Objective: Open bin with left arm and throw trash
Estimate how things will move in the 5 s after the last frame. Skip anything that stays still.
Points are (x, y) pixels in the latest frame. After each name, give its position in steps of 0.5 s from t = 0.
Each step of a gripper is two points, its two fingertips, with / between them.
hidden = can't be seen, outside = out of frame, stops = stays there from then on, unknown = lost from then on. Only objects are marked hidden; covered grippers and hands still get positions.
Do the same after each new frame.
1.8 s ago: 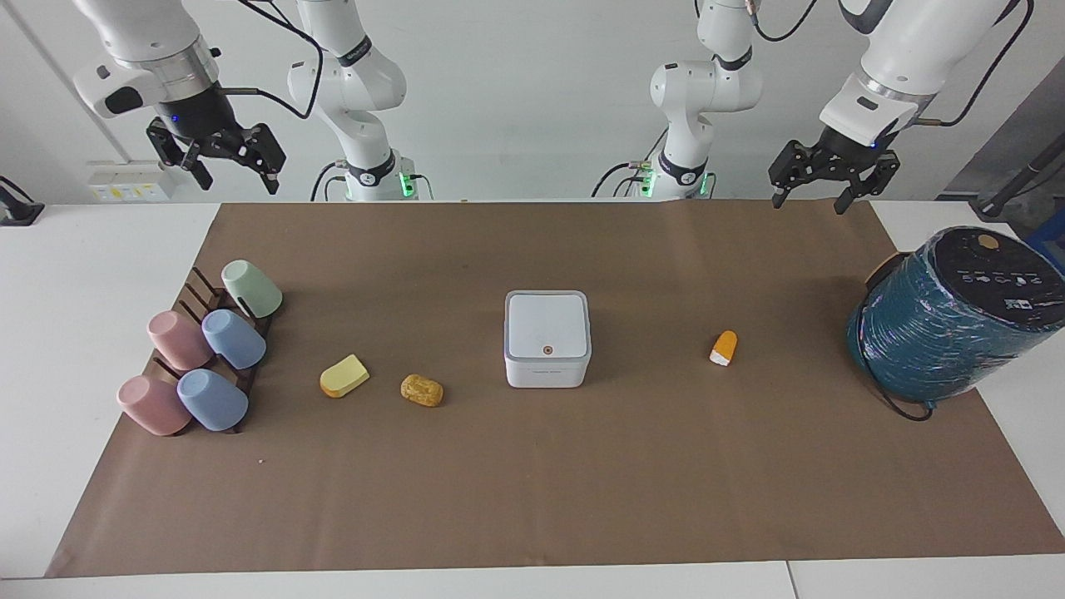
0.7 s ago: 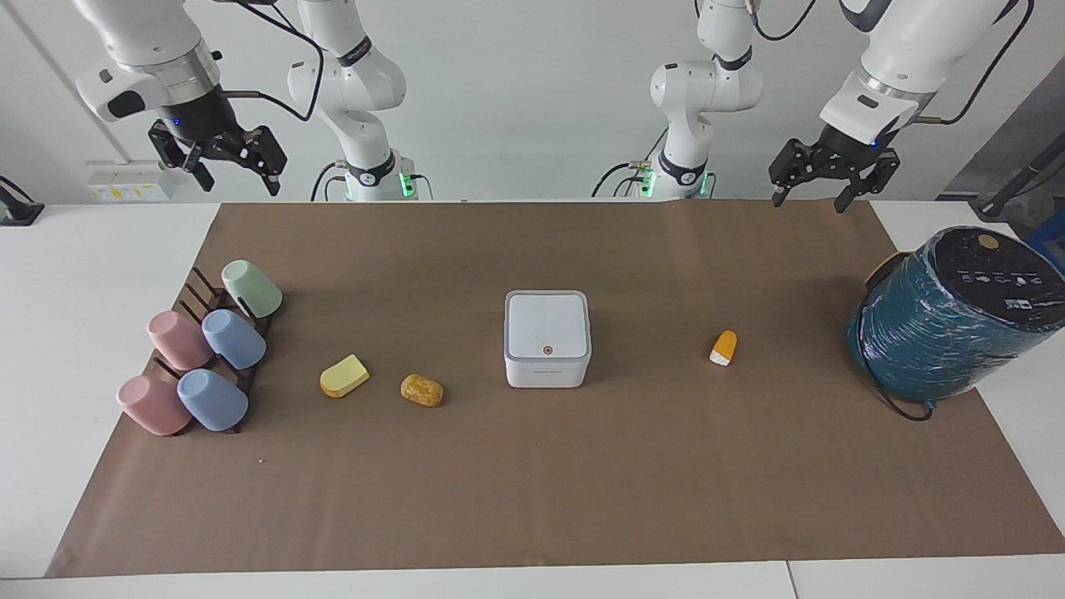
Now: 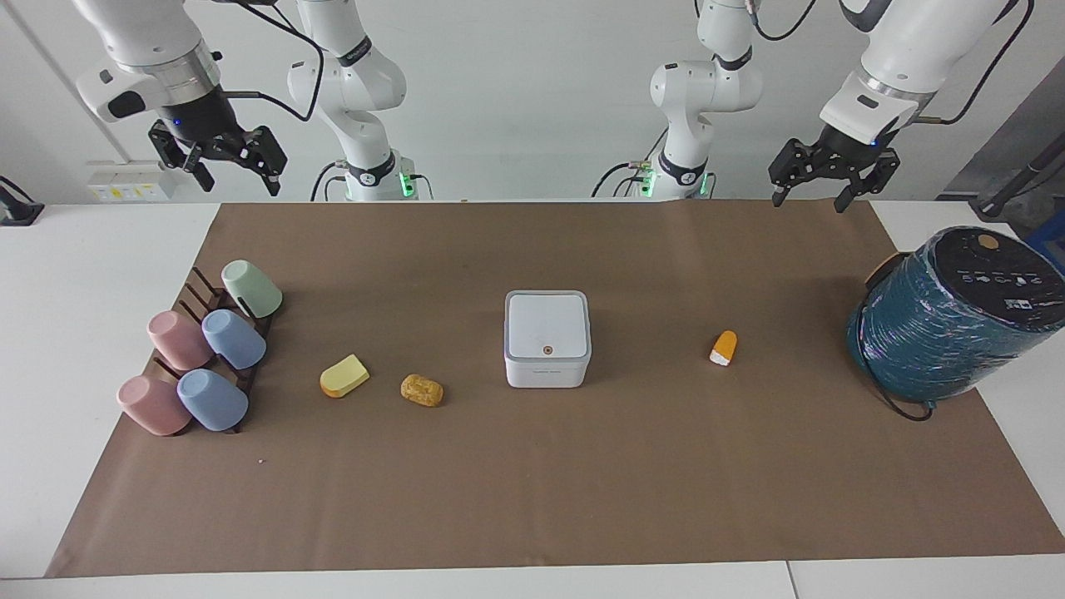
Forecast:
white bin lid: (548, 324) (548, 324) (548, 324) (548, 324) (548, 324) (548, 324) (548, 324) (548, 324) (548, 320) (548, 302) (548, 286)
pale yellow food chunk: (344, 376) (344, 376) (344, 376) (344, 376) (344, 376) (344, 376) (344, 377) (344, 378) (342, 377) (349, 361) (397, 333)
robot's left gripper: (781, 202)/(839, 207) (779, 202)/(837, 207) (764, 205)/(823, 212) (677, 233)/(736, 243) (580, 292)/(634, 301) (569, 327)/(587, 330) (548, 349)/(555, 350) (546, 355)/(552, 356) (547, 352)/(554, 353) (574, 303)/(581, 304) (662, 270)/(670, 271)
robot's right gripper: (212, 187)/(273, 191) (212, 187)/(273, 191) (212, 187)/(273, 191) (217, 218)/(278, 222) (281, 306)/(337, 304) (318, 371)/(368, 369) (324, 383)/(370, 382) (333, 385)/(353, 385) (340, 384)/(343, 384) (326, 366)/(330, 366) (393, 338)/(397, 339)

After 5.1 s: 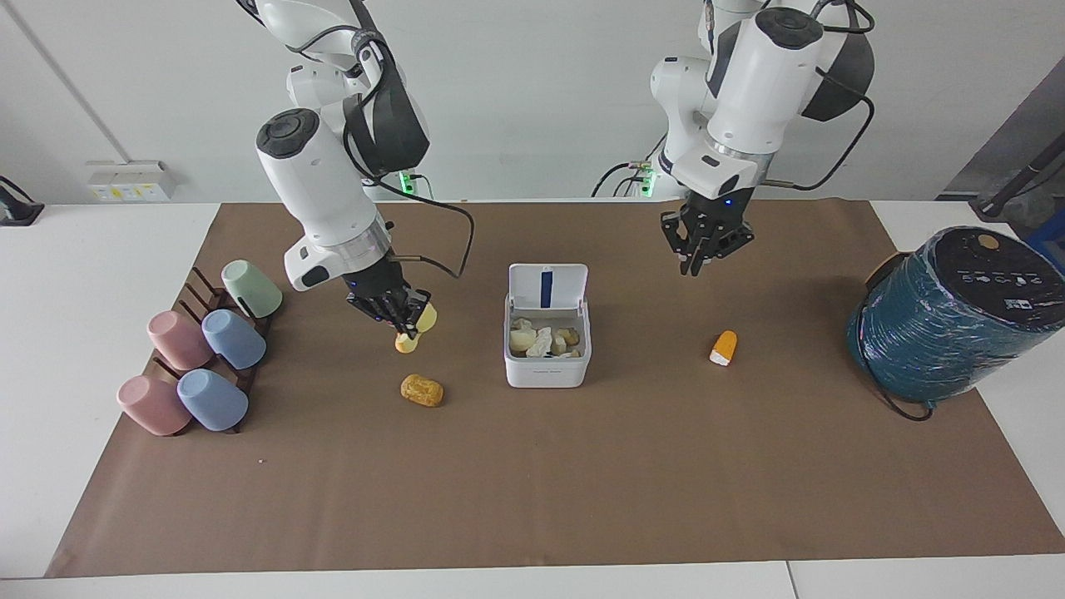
pale yellow food chunk: (414, 328) (497, 321) (537, 328) (544, 334) stops
orange piece with white end: (724, 348) (724, 348) (724, 348) (724, 348) (724, 348) (725, 348) (732, 349) (747, 342) (738, 332) (665, 326) (582, 323)
robot's left gripper: (684, 271)/(693, 272) (751, 287)/(771, 289) (758, 304)/(810, 308) (767, 355)/(814, 359) (742, 365)/(787, 371) (711, 352)/(753, 361) (723, 353)/(741, 357) (737, 347)/(756, 351) (739, 331)/(760, 336) (656, 329)/(677, 333) (570, 325)/(590, 330)
robot's right gripper: (408, 335)/(411, 336) (490, 328)/(494, 329) (531, 332)/(534, 333) (537, 334)/(542, 336) (520, 325)/(555, 337) (441, 335)/(488, 345) (362, 385)/(413, 376) (390, 393)/(429, 362) (399, 409)/(428, 374) (411, 405)/(429, 383) (408, 394)/(424, 381)

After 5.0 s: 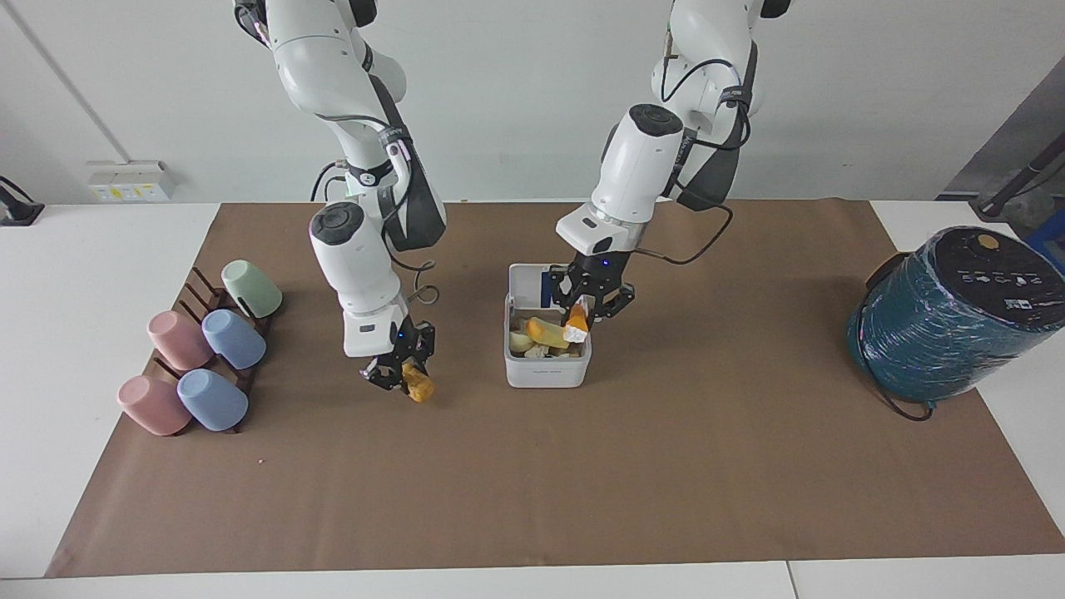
golden brown bread piece: (418, 383) (396, 371) (404, 363) (466, 343) (528, 333) stops
orange piece with white end: (576, 323) (571, 341) stops
robot's left gripper: (566, 325)/(587, 330) (536, 316)/(577, 328) (575, 311)/(626, 322) (680, 282)/(735, 291) (742, 261)/(797, 267) (780, 242)/(839, 246) stops
robot's right gripper: (407, 392)/(423, 378) (386, 379)/(405, 366) (394, 369)/(415, 358) (464, 342)/(486, 337) (520, 331)/(541, 327) (521, 331)/(541, 328) (520, 327)/(540, 325) (524, 325)/(544, 322) (524, 329)/(543, 327) (525, 328)/(551, 324) (526, 325)/(557, 321)

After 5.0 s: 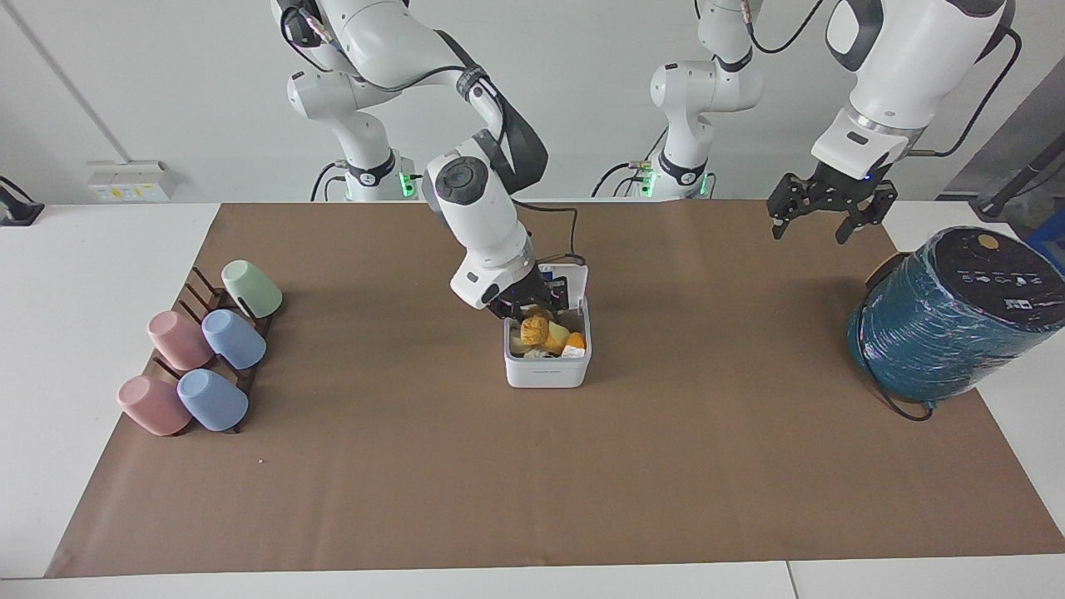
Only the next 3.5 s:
robot's right gripper: (526, 325)/(558, 320) (516, 303)/(564, 295) (484, 312)/(536, 303) (316, 330)/(376, 329) (226, 280)/(287, 289) (181, 208)/(243, 215) (194, 198)/(256, 203) (205, 201)/(266, 206)

